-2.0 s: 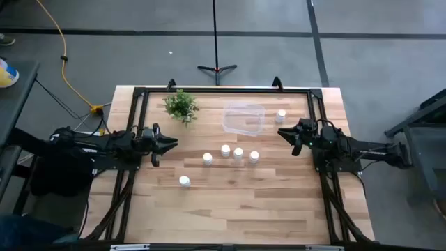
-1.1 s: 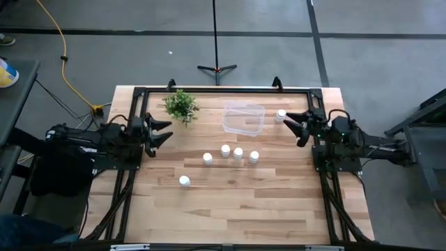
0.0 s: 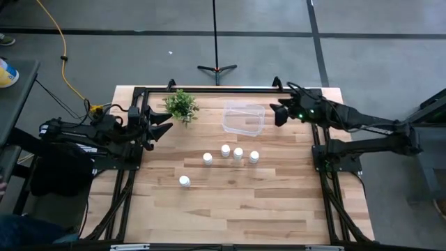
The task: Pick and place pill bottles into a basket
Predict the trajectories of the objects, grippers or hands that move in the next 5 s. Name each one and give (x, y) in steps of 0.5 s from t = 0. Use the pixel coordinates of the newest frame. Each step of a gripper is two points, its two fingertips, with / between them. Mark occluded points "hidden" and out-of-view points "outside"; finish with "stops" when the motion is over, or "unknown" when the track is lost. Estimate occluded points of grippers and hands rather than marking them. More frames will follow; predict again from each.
robot's right gripper: (270, 105)/(277, 101) (270, 99)/(282, 96) (275, 100)/(288, 98) (278, 104)/(291, 103) (277, 108)/(289, 107) (276, 112)/(288, 111) (276, 113)/(287, 112) (274, 115)/(285, 114) (274, 114)/(285, 113) (273, 116)/(284, 113) (270, 121)/(281, 118)

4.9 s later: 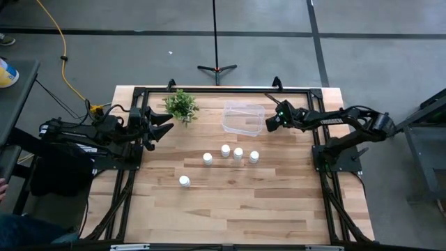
robot's right gripper: (270, 121)/(281, 117) (271, 121)/(282, 117) (271, 120)/(281, 117) (271, 120)/(282, 117) (271, 120)/(281, 117) (273, 120)/(279, 118) (273, 120)/(279, 118) (272, 120)/(278, 119) (272, 118)/(278, 117) (274, 116)/(280, 114) (275, 111)/(281, 110)

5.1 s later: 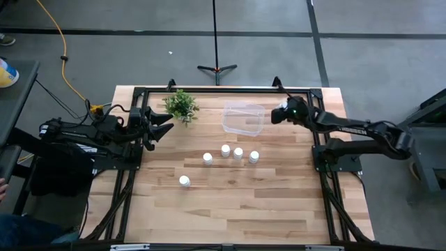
white pill bottle: (283, 109) (284, 102) (289, 82) (296, 72) (307, 59) (311, 54) (306, 59) (303, 72) (304, 85) (300, 86) (285, 85)
robot's right gripper: (275, 110)/(281, 109) (276, 103)/(281, 102) (281, 85)/(288, 83) (286, 75)/(293, 73) (295, 62)/(302, 59) (298, 57)/(304, 54) (293, 63)/(297, 59) (290, 78)/(290, 71) (297, 99)/(292, 92) (293, 95)/(290, 88) (276, 89)/(276, 82)

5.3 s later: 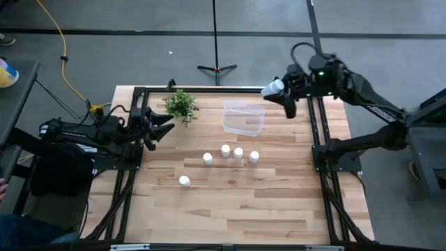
white pill bottle: (272, 89) (261, 99) (252, 106) (244, 107) (239, 105) (243, 109) (250, 111) (253, 110) (245, 107) (240, 109) (238, 111)
robot's right gripper: (264, 97)/(266, 90) (257, 109)/(260, 102) (250, 114)/(252, 108) (241, 116)/(244, 109) (236, 114)/(239, 108) (238, 116)/(241, 110) (249, 117)/(252, 112) (248, 113)/(252, 108) (237, 112)/(241, 107) stops

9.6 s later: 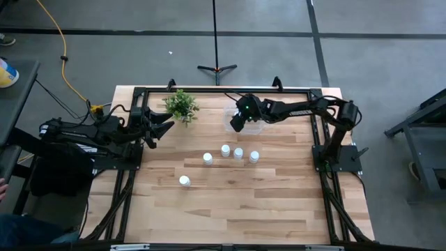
robot's right gripper: (233, 117)/(238, 111) (235, 104)/(241, 98) (239, 90)/(245, 83) (248, 81)/(254, 74) (262, 77)/(266, 69) (269, 86)/(272, 77) (270, 100)/(270, 89) (272, 109)/(269, 100) (269, 122)/(266, 114) (267, 130)/(267, 121) (266, 131)/(268, 121)

